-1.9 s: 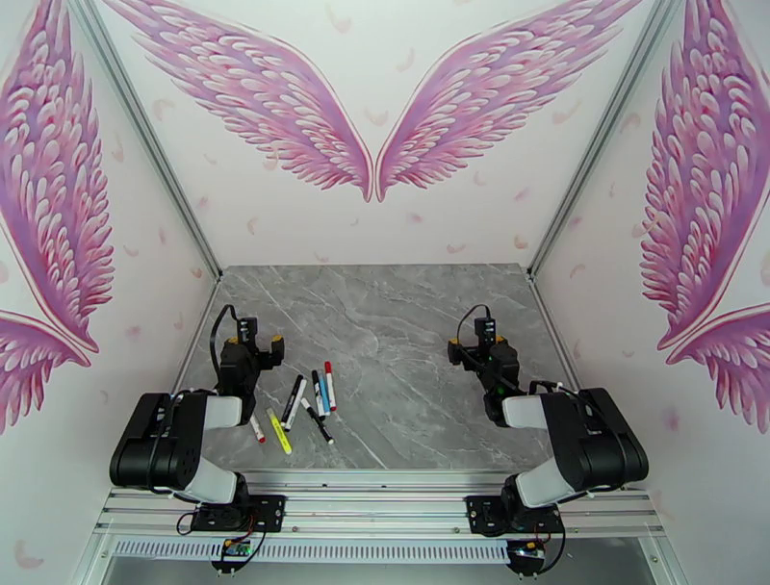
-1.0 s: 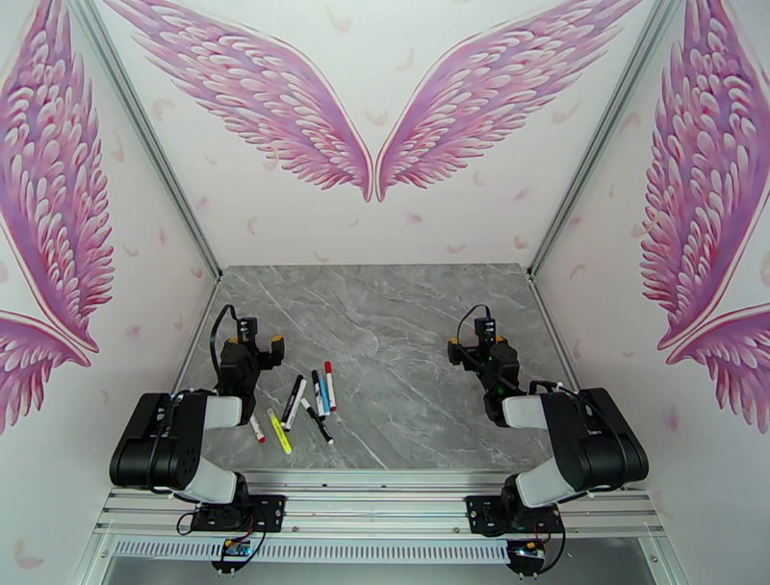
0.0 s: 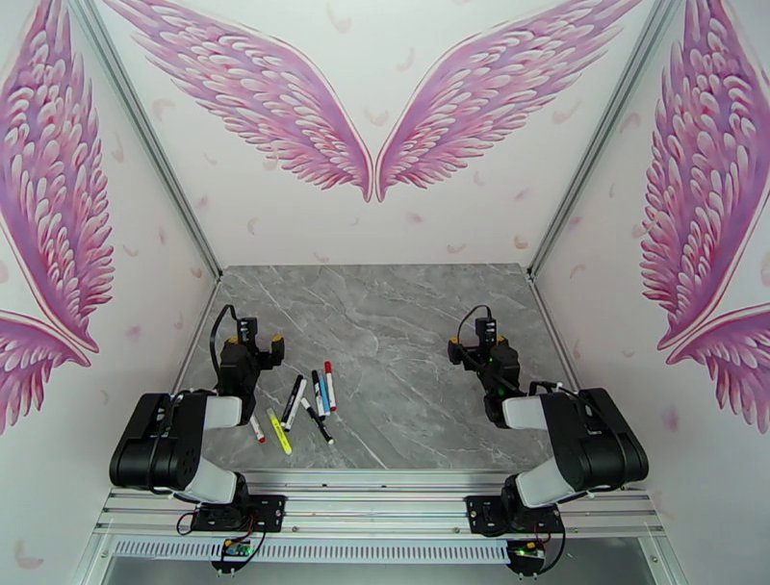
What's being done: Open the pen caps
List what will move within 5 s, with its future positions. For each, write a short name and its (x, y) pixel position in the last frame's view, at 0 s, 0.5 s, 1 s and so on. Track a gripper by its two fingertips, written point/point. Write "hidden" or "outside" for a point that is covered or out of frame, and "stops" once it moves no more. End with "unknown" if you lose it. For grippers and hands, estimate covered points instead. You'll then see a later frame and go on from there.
white marker with red end: (254, 424) (254, 424) (254, 424) (254, 424) (254, 424) (254, 424) (259, 413) (265, 399) (297, 382) (355, 370) (383, 377)
red marker cap: hidden hidden hidden hidden hidden hidden hidden hidden hidden (362, 344) (386, 348)
left gripper: (233, 338)/(278, 336) (234, 362)/(275, 357) (235, 386)/(273, 378) (237, 409)/(271, 398) (240, 421)/(271, 409) (244, 424)/(266, 416) (251, 413)/(268, 408) (259, 399)/(271, 395) (293, 380)/(302, 380) (352, 369)/(361, 372) (378, 375)/(389, 379)
right gripper: (454, 339)/(499, 336) (444, 348)/(475, 341) (434, 356)/(450, 346) (420, 368)/(425, 355) (404, 384)/(406, 371) (397, 387)/(399, 375) (393, 386)/(395, 374) (390, 385)/(391, 373) (388, 375)/(388, 362) (386, 359)/(386, 345) (387, 355)/(389, 343)

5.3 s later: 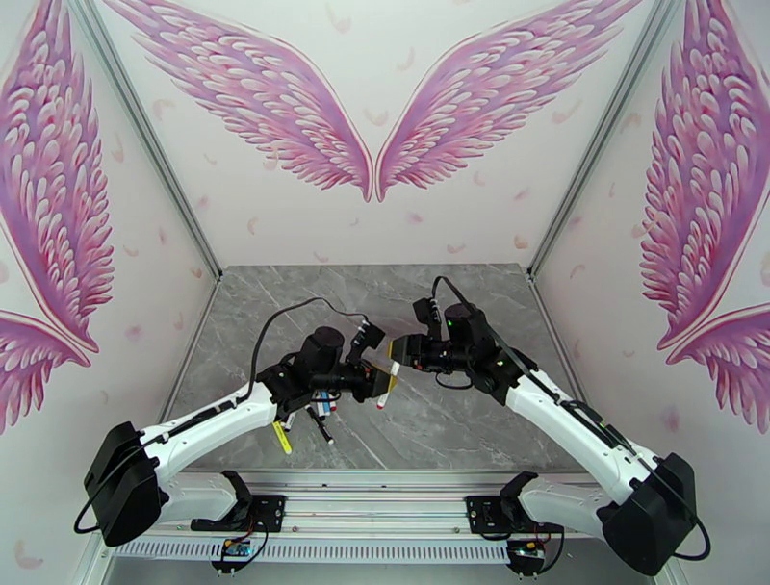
white marker with red end: (390, 380) (391, 380) (390, 380) (389, 379) (390, 378) (395, 379) (389, 397) (373, 385) (364, 379) (354, 373) (353, 374)
left gripper: (385, 377)/(396, 382) (386, 377)/(397, 382) (385, 371)/(401, 382) (386, 372)/(401, 382) (386, 373)/(401, 383) (390, 373)/(404, 382) (386, 386)/(401, 397) (372, 379)/(383, 385) (362, 375)/(372, 380) (352, 370)/(362, 374) (349, 371)/(359, 374)
right gripper: (390, 355)/(392, 345) (393, 355)/(395, 345) (391, 354)/(392, 344) (391, 354)/(392, 344) (392, 355)/(393, 345) (397, 355)/(398, 345) (408, 329)/(410, 320) (416, 348)/(417, 341) (420, 350)/(424, 344) (423, 351)/(431, 348) (429, 353)/(438, 351)

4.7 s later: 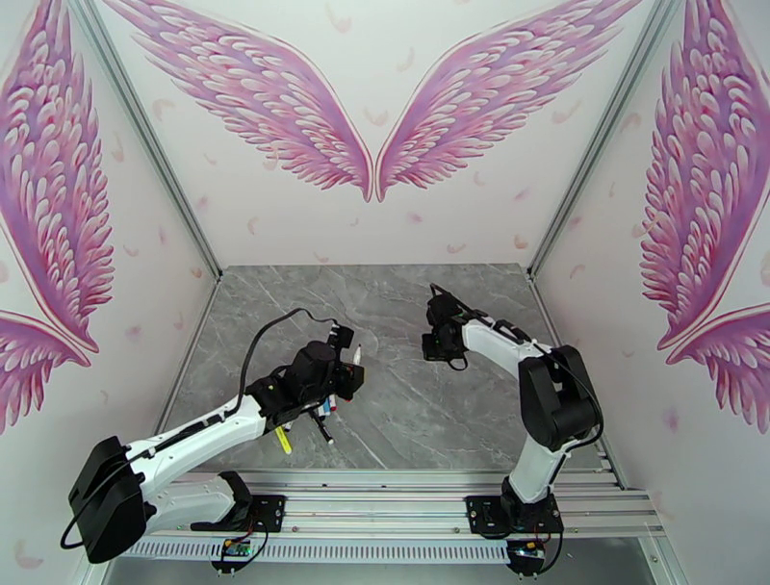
white marker with red end: (354, 373) (353, 374) (351, 373) (344, 366) (335, 354) (326, 343) (318, 339) (310, 340) (308, 342) stops
left gripper: (350, 371)/(360, 374) (349, 371)/(359, 374) (348, 371)/(357, 374) (340, 362)/(350, 365) (331, 350)/(341, 353) (322, 338)/(332, 341) (314, 334)/(324, 337) (306, 336)/(316, 338) (303, 337)/(315, 340) (301, 339)/(316, 342) (297, 341)/(315, 343)
right gripper: (426, 351)/(434, 349) (432, 354)/(440, 351) (434, 355)/(443, 354) (433, 355)/(445, 354) (430, 349)/(440, 343) (426, 343)/(435, 333) (419, 346)/(426, 333) (411, 356)/(413, 341) (407, 359)/(408, 345) (405, 361)/(406, 346) (402, 364)/(404, 349)

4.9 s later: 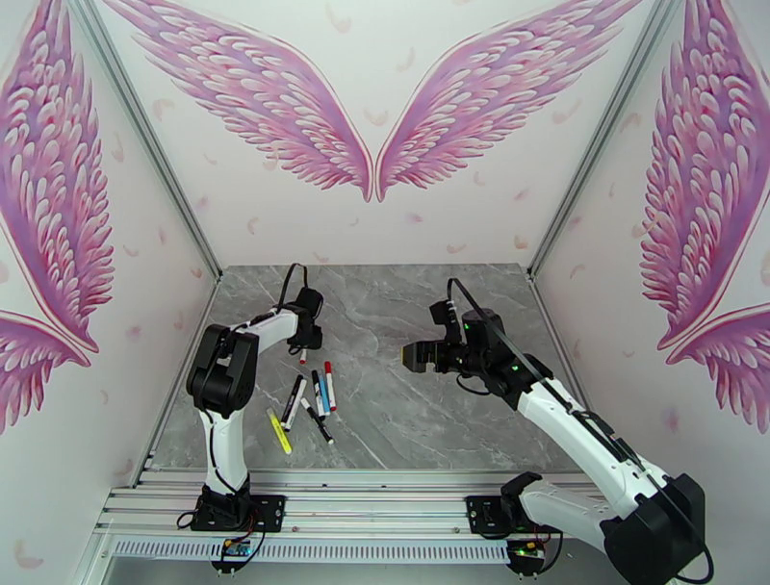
yellow highlighter: (280, 432) (280, 432) (280, 432) (280, 432) (280, 432) (280, 433) (279, 434) (277, 434) (274, 431) (311, 397) (359, 386)
translucent highlighter cap: (272, 415) (272, 415) (272, 415) hidden hidden hidden hidden hidden hidden (328, 362) (366, 366)
left gripper: (300, 341)/(316, 343) (285, 341)/(312, 344) (264, 370)/(300, 374) (257, 404)/(291, 409) (256, 419)/(288, 425) (260, 423)/(287, 427) (267, 427)/(284, 428) (271, 429)/(281, 428) (268, 425)/(278, 424) (306, 392)/(316, 394) (355, 382)/(363, 385)
right gripper: (403, 362)/(404, 348) (400, 370)/(400, 355) (395, 384)/(395, 370) (391, 395)/(391, 382) (390, 401)/(390, 387) (391, 402)/(391, 389) (391, 402)/(391, 389) (391, 402)/(391, 389) (391, 402)/(391, 389) (390, 393)/(390, 379) (385, 382)/(386, 368)

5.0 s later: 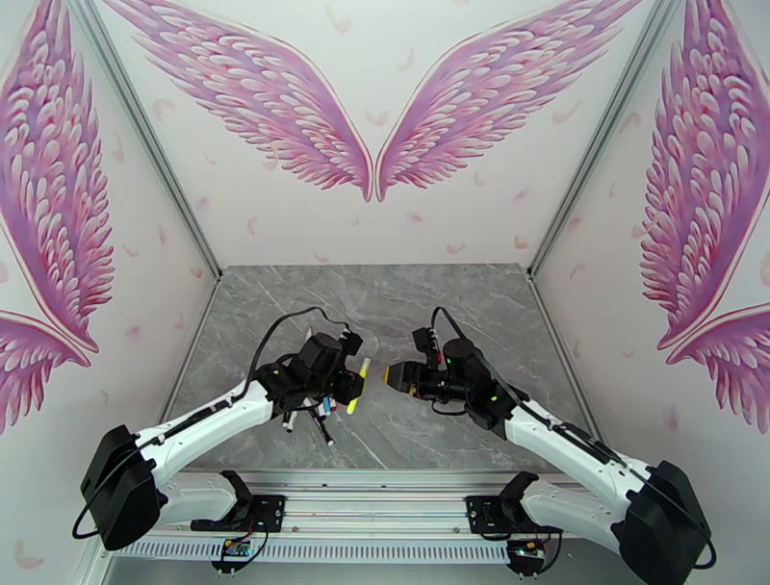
yellow highlighter: (359, 386) (377, 389) (382, 391) (385, 392) (385, 393) (385, 393) (384, 392) (386, 391) (388, 400) (384, 411) (367, 398)
translucent highlighter cap: (366, 366) (385, 368) hidden hidden hidden hidden hidden hidden hidden hidden hidden
left gripper: (355, 382)/(363, 385) (372, 384)/(381, 389) (377, 386)/(387, 391) (380, 388)/(390, 392) (380, 387)/(390, 392) (380, 381)/(394, 392) (382, 383)/(393, 391) (385, 380)/(397, 389) (387, 389)/(398, 398) (383, 400)/(394, 408) (366, 388)/(376, 394)
right gripper: (385, 382)/(386, 368) (383, 370)/(385, 356) (384, 370)/(386, 359) (385, 370)/(388, 361) (386, 372)/(388, 362) (385, 371)/(388, 362) (386, 370)/(388, 362) (389, 368)/(391, 360) (399, 361)/(402, 353) (417, 355)/(420, 347) (440, 364)/(444, 358)

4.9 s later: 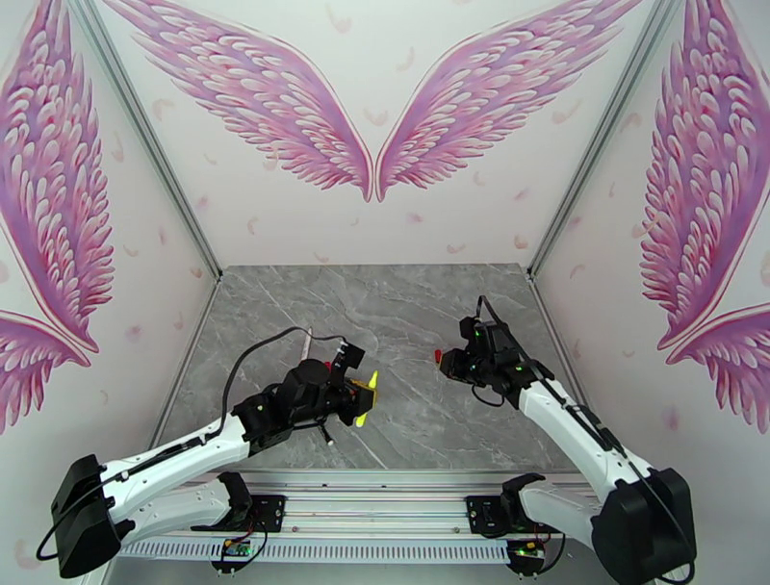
yellow highlighter: (367, 398) (367, 395) (368, 394) (369, 394) (369, 395) (370, 395) (370, 396) (362, 390) (334, 365) (318, 345) (321, 344)
left gripper: (366, 389)/(377, 395) (365, 385)/(375, 391) (366, 383)/(376, 389) (367, 383)/(378, 389) (367, 384)/(378, 390) (368, 385)/(378, 391) (368, 385)/(379, 392) (360, 379)/(370, 385) (332, 355)/(341, 359) (316, 337)/(326, 339) (318, 336)/(328, 339)
right gripper: (439, 366)/(443, 359) (442, 357)/(448, 353) (443, 352)/(451, 350) (443, 352)/(451, 351) (444, 351)/(452, 350) (442, 351)/(455, 350) (440, 351)/(458, 350) (438, 351)/(453, 346) (430, 355)/(436, 341) (421, 364)/(422, 351) (418, 366)/(420, 353)

